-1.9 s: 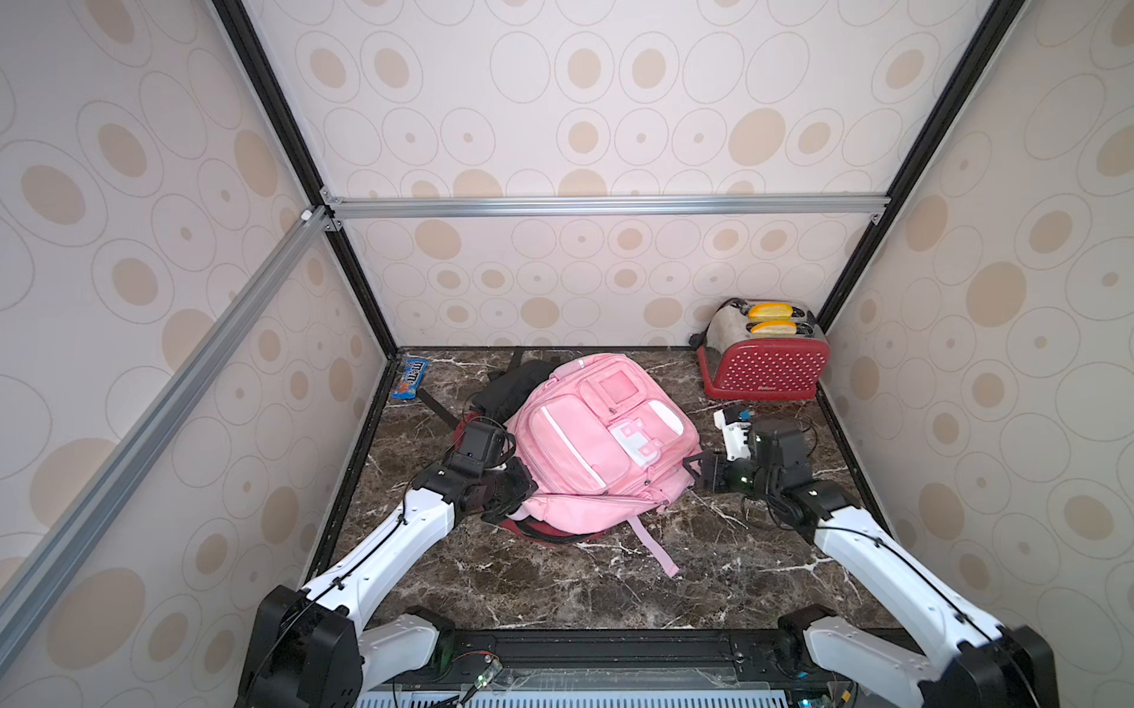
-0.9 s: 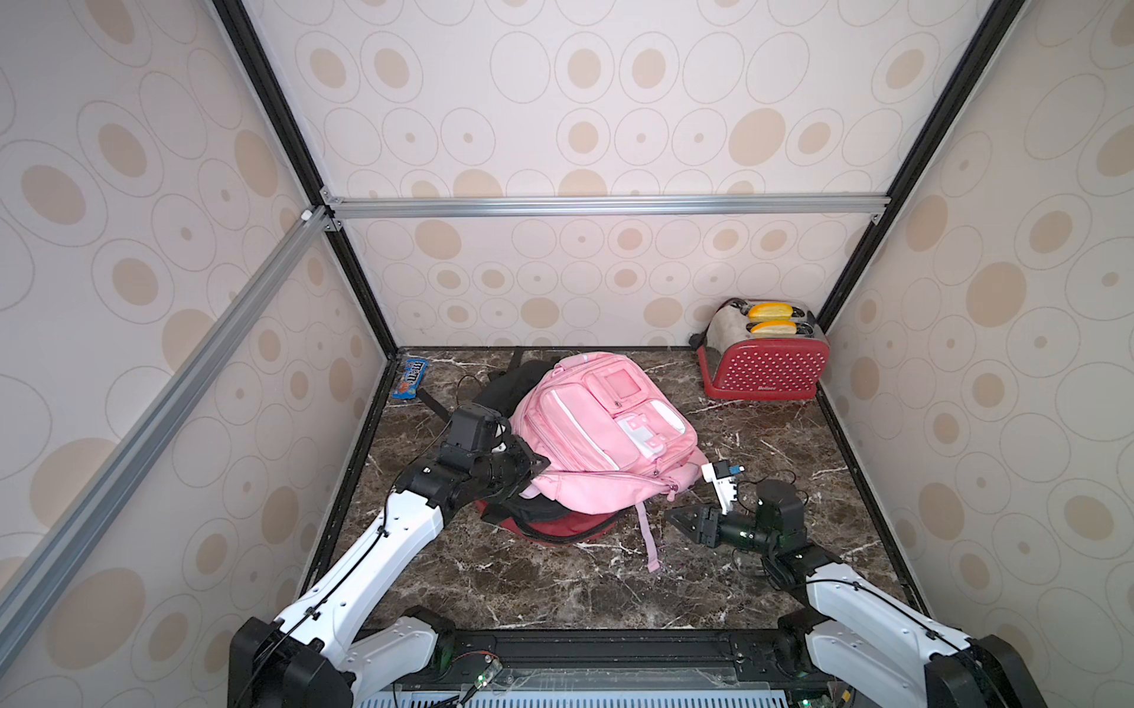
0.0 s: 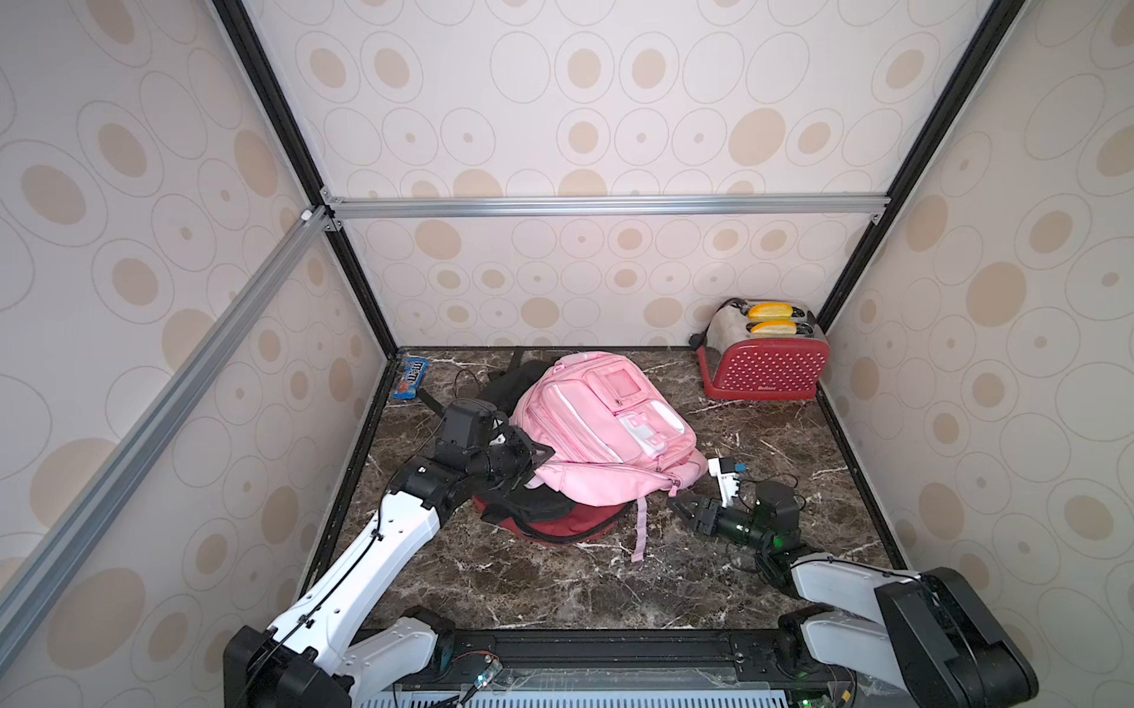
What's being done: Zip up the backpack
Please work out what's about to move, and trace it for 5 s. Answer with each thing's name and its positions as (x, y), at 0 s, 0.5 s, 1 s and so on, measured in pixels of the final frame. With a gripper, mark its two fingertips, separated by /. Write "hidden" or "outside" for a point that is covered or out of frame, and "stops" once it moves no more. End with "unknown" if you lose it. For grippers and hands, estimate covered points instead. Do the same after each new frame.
robot's left gripper: (550, 454)/(552, 450) (551, 453)/(552, 450) (551, 453)/(553, 449) (551, 451)/(553, 448) (551, 449)/(553, 446) (552, 449)/(553, 446) (552, 449)/(553, 446) (552, 449)/(553, 446) (548, 456)/(550, 452) (541, 466)/(544, 463) (536, 476)/(539, 473)

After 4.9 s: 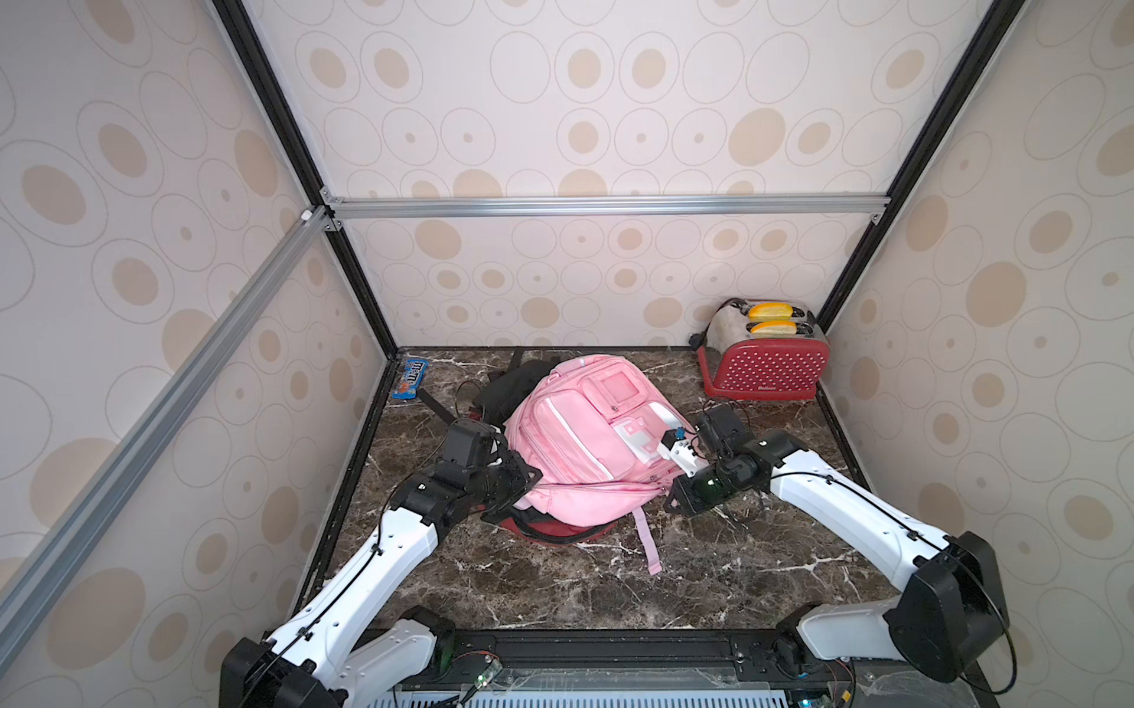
pink backpack: (602, 439) (601, 441) (599, 441) (598, 442) (597, 442) (597, 444) (607, 444) (615, 447) (618, 449) stops
robot's left gripper: (536, 476)/(539, 473) (536, 477)/(539, 474) (535, 479)/(538, 476) (535, 481)/(538, 478) (536, 483)/(539, 481) (531, 487)/(546, 475) (541, 480)/(569, 460) (546, 486)/(573, 465) (510, 488)/(547, 468) (517, 488)/(554, 466) (532, 476)/(549, 465)
robot's right gripper: (666, 508)/(667, 508) (655, 507)/(656, 507) (643, 506)/(644, 506) (632, 509)/(634, 509) (616, 510)/(618, 510) (595, 515)/(596, 515) (618, 525)/(619, 524) (637, 529)/(638, 529) stops

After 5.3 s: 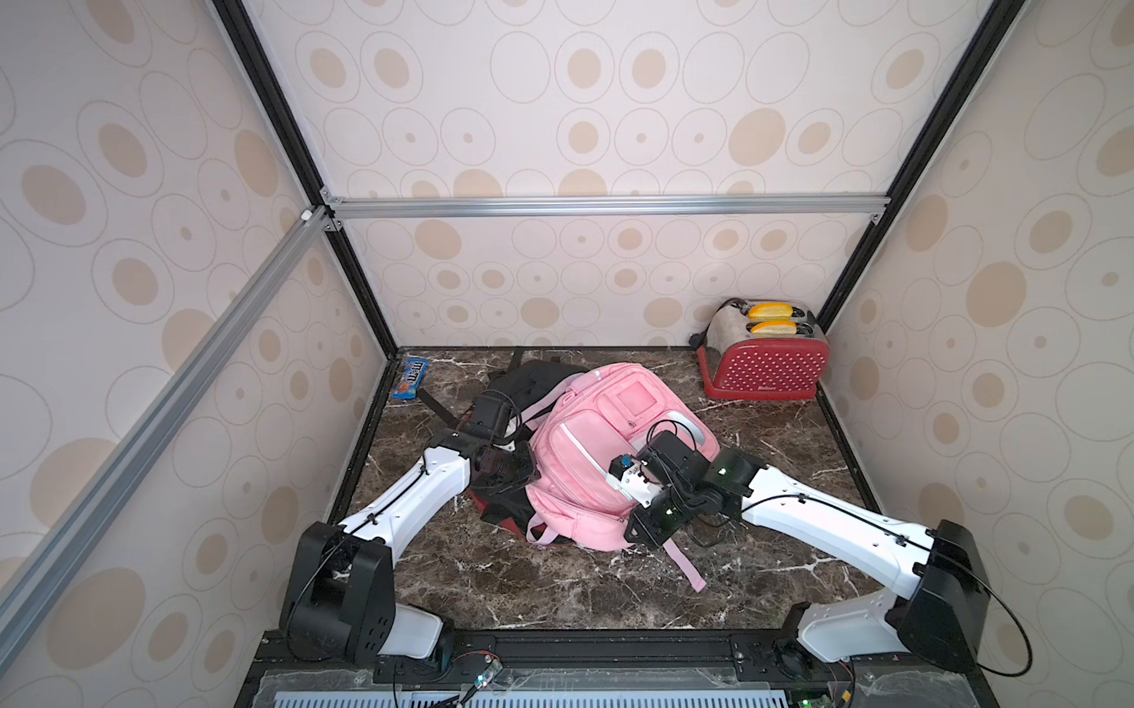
robot's right gripper: (627, 538)/(628, 537) (615, 545)/(617, 544) (600, 546)/(602, 546) (587, 539)/(589, 539) (575, 534)/(577, 534) (568, 529)/(570, 529) (562, 524)/(563, 523) (577, 524)/(581, 522) (578, 516)/(580, 516) stops

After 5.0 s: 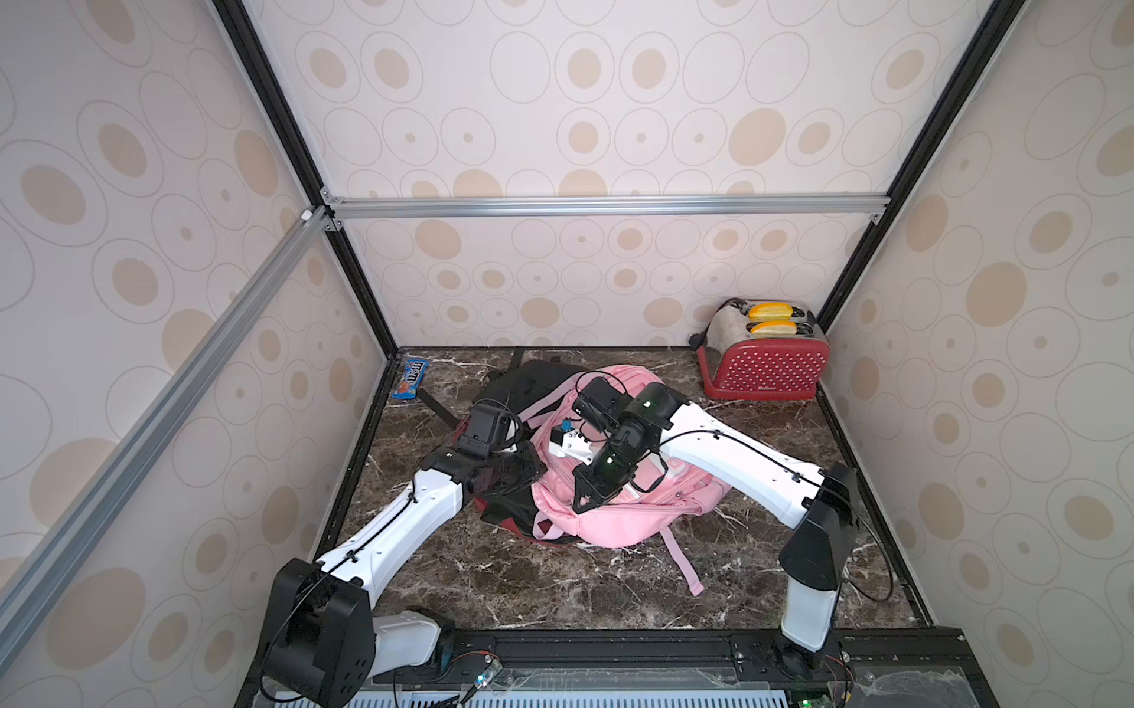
robot's right gripper: (576, 511)/(576, 510) (585, 518)/(586, 517) (592, 514)/(596, 512) (595, 513)/(596, 513) (585, 512)/(586, 512) (582, 512)/(583, 512) (593, 515)/(593, 515) (596, 532)/(596, 533) (589, 527)/(590, 527) (578, 520)/(579, 521) (567, 512)/(568, 512)

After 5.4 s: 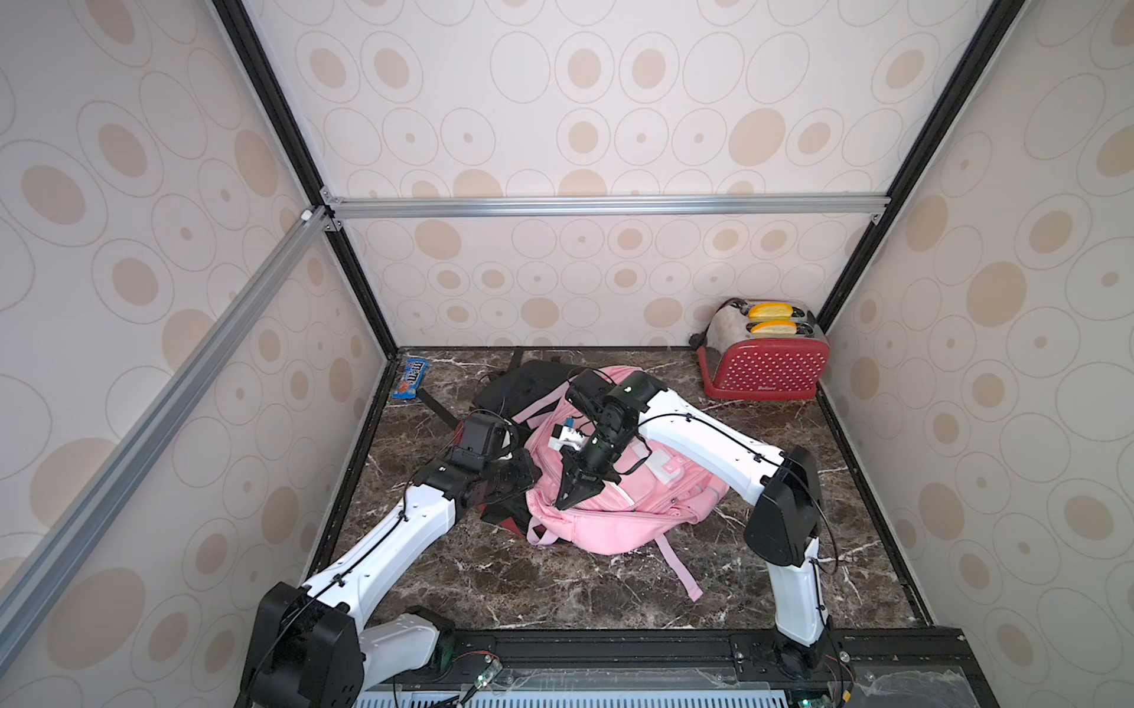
pink backpack: (620, 464) (620, 461) (620, 458) (615, 453) (608, 444) (604, 441) stops
robot's left gripper: (540, 474)/(542, 473) (538, 470)/(540, 469) (534, 466)/(547, 458) (517, 444)/(546, 428) (516, 499)/(535, 483) (536, 489)/(546, 477) (539, 484)/(554, 474) (547, 474)/(556, 470) (549, 473)/(553, 471) stops
robot's right gripper: (558, 507)/(559, 507) (555, 502)/(556, 502) (565, 498)/(566, 498) (561, 480)/(562, 480) (546, 441)/(546, 441) (536, 436)/(537, 436) (534, 448)/(534, 448) (538, 454)/(538, 455) (534, 454)/(535, 454) (521, 445)/(522, 446) (519, 437)/(520, 437)

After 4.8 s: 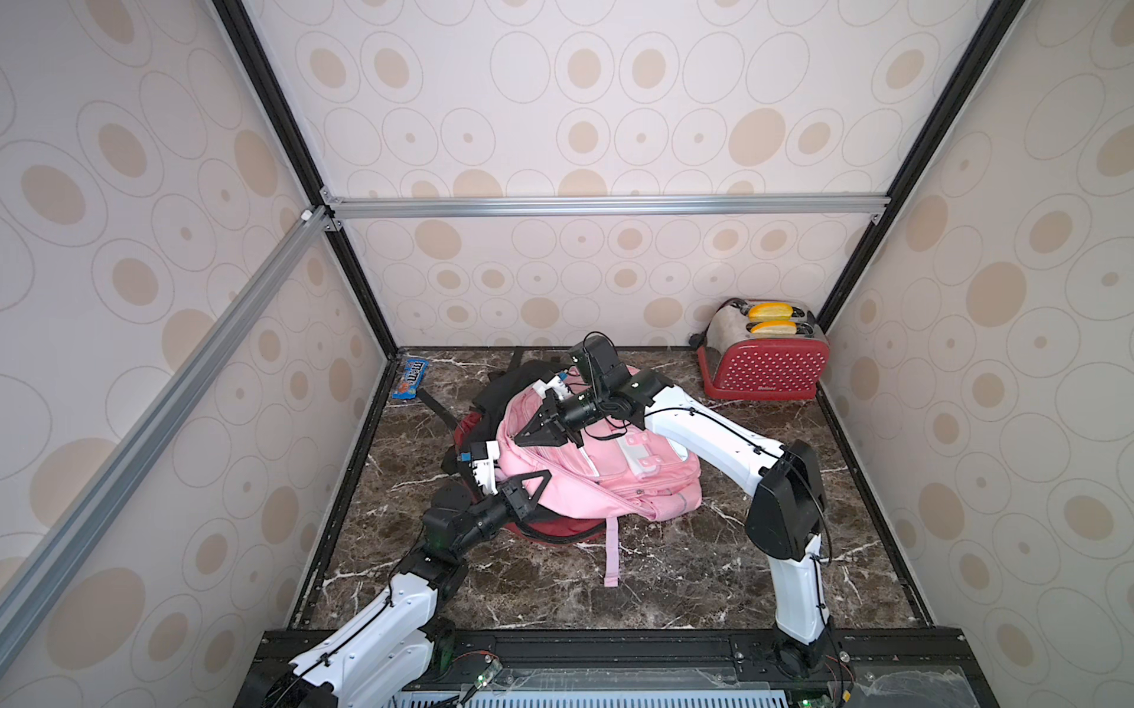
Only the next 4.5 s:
robot's left gripper: (547, 477)/(550, 475) (543, 478)/(546, 476) (541, 473)/(544, 471) (534, 476)/(546, 471) (509, 469)/(538, 461) (522, 461)/(550, 452) (545, 461)/(546, 460) (541, 468)/(543, 468) (538, 474)/(540, 473) (524, 488)/(547, 480)
robot's right gripper: (518, 441)/(519, 442) (513, 433)/(514, 434) (510, 423)/(510, 423) (515, 413)/(515, 414) (540, 414)/(540, 415) (544, 434)/(544, 434) (541, 444)/(541, 445) (534, 438)/(535, 439) (529, 422)/(529, 423) (533, 415)/(533, 416)

